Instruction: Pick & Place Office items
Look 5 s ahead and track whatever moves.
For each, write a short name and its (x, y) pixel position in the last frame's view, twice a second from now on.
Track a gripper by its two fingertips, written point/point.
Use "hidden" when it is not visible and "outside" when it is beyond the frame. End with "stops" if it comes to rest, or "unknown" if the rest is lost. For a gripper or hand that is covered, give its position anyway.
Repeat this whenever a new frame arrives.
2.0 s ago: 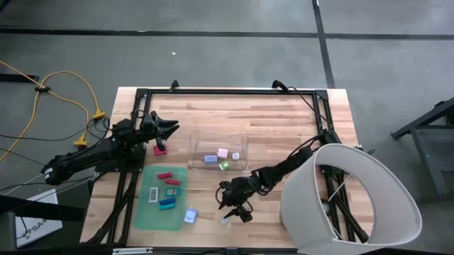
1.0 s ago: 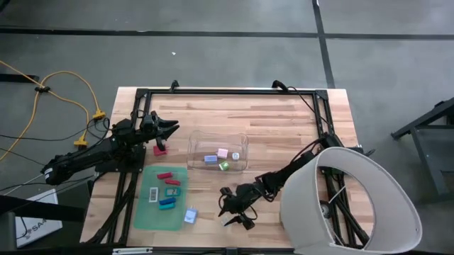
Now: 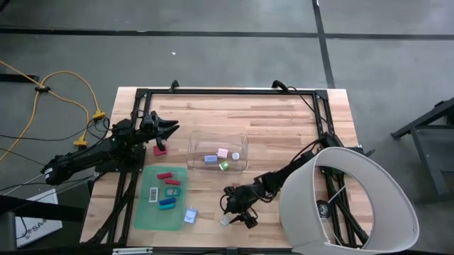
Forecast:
robot's right gripper: (229, 223)/(225, 216) (229, 222)/(225, 214) (229, 221)/(224, 213) (230, 221)/(226, 213) (227, 224)/(222, 217) (227, 224)/(222, 216) (226, 224)/(221, 216) (224, 223)/(220, 215) (223, 219)/(219, 212) stops

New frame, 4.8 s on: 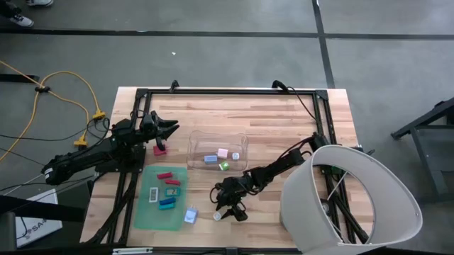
small round white sharpener: (218, 215) (218, 215) (217, 216) (216, 216) (212, 206) (206, 190) (200, 173) (201, 156) (206, 146) stops
robot's right gripper: (221, 219)/(217, 212) (222, 220)/(217, 213) (219, 222)/(214, 215) (219, 222)/(214, 215) (218, 221)/(214, 216) (213, 215)/(210, 210) (202, 191)/(199, 185) (200, 154)/(201, 149) (208, 147)/(209, 142) stops

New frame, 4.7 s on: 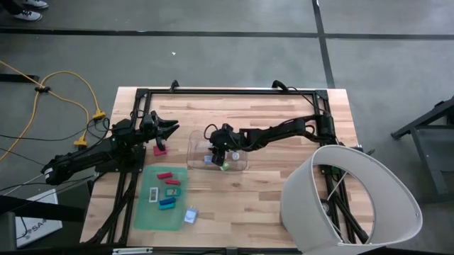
robot's right gripper: (209, 148)/(211, 142) (206, 144)/(207, 138) (226, 124)/(228, 118) (244, 114)/(248, 109) (250, 121)/(253, 116) (257, 140)/(258, 134) (263, 148)/(263, 143) (266, 149)/(266, 143) (271, 147)/(271, 141) (275, 146)/(276, 140) (280, 143)/(280, 138)

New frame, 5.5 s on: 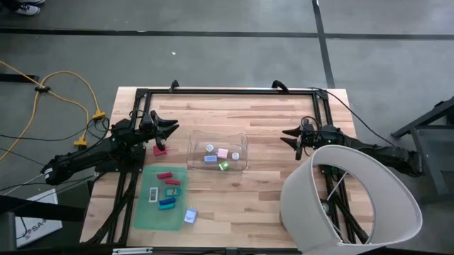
robot's left gripper: (178, 122)/(179, 126) (178, 122)/(179, 126) (178, 122)/(179, 126) (178, 122)/(179, 126) (179, 124)/(180, 127) (172, 115)/(175, 117) (164, 116)/(168, 117) (158, 124)/(162, 126) stops

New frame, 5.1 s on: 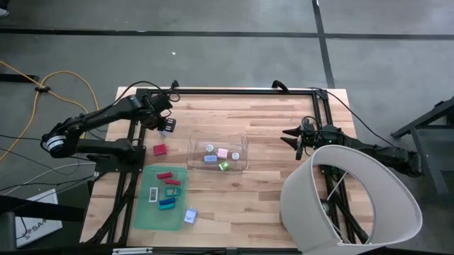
light blue block sharpener: (163, 131) (163, 131) (163, 131) (163, 131) (163, 131) (163, 131) (163, 131) (164, 131) hidden hidden (181, 122)
robot's left gripper: (158, 126)/(162, 127) (154, 126)/(163, 128) (155, 128)/(164, 131) (158, 130)/(166, 132) (158, 129)/(167, 131) (158, 129)/(166, 130) (158, 129)/(166, 130) (159, 129)/(164, 130) (158, 123)/(163, 124) (164, 115)/(169, 117) (179, 119)/(183, 121)

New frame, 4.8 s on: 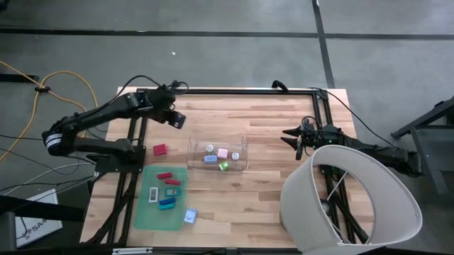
light blue block sharpener: (174, 119) (192, 127) (204, 137) (211, 147) (217, 147) (218, 145) stops
robot's left gripper: (173, 116)/(177, 118) (185, 124)/(189, 127) (198, 134)/(201, 137) (204, 144)/(207, 147) (213, 144)/(216, 148) (215, 137)/(217, 142) (214, 140)/(216, 144) (213, 139)/(217, 145) (212, 135)/(215, 142) (190, 136)/(195, 142) (183, 145)/(188, 151)

